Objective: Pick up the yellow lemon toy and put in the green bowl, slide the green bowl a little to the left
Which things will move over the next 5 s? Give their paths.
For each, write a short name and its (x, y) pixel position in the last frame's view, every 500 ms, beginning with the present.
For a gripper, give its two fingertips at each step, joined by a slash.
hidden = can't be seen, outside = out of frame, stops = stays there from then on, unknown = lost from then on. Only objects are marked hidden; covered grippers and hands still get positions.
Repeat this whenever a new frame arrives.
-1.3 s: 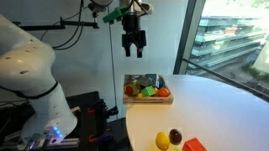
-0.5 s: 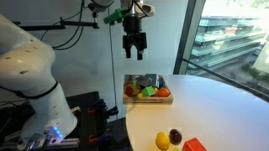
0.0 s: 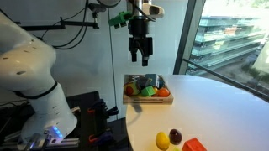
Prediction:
gripper: (144, 67)/(134, 63) (150, 81)/(141, 73) (153, 101)/(146, 89) (156, 112)/(148, 99) (156, 112)/(148, 99) (154, 117)/(147, 103) (158, 128)/(152, 112) (161, 140)/(154, 123) (163, 148)/(156, 129) outside/(158, 132) (166, 149)/(159, 134)

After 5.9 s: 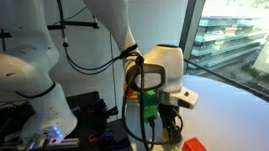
gripper: (171, 144)/(165, 131) (176, 142)/(170, 128) outside/(179, 139) outside outside outside outside outside outside outside outside

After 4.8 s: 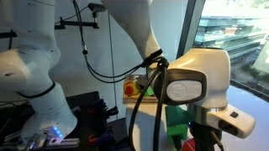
red block: (194, 148) (194, 148) (194, 148) (194, 148) (194, 148) (193, 148) (192, 146) (190, 143) (190, 142) (190, 141) (189, 138)
lime yellow block: hidden hidden hidden hidden hidden hidden (177, 149) (177, 149) (176, 149) (174, 149) (171, 148)
gripper: outside outside outside outside outside outside/(192, 147) outside/(190, 140) outside/(186, 135) outside/(185, 132) (189, 147)/(183, 127) (186, 142)/(180, 123)

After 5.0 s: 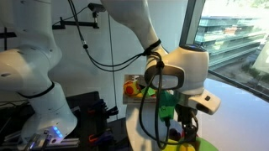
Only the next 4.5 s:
yellow lemon toy: (187, 149) (185, 148) (182, 143) (178, 138) (176, 134) stops
green bowl: (198, 149) (197, 149) (197, 146) (193, 141) (190, 138) stops
red apple toy: hidden hidden (198, 149) (196, 146) (193, 142) stops
dark purple plum toy: (174, 135) (173, 134) (171, 133) (167, 130) (164, 128) stops
red block: (189, 138) (188, 136) (186, 132) (182, 126) (179, 122) stops
lime yellow block: (171, 148) (168, 147) (166, 145) (164, 144) stops
gripper: (186, 142)/(180, 123) (183, 138)/(177, 120) (180, 133)/(174, 116) (176, 128)/(169, 112) (173, 125)/(166, 110) (177, 126)/(170, 110) (180, 121)/(171, 105) (171, 112)/(163, 97) (164, 103)/(156, 89) (164, 95)/(155, 83)

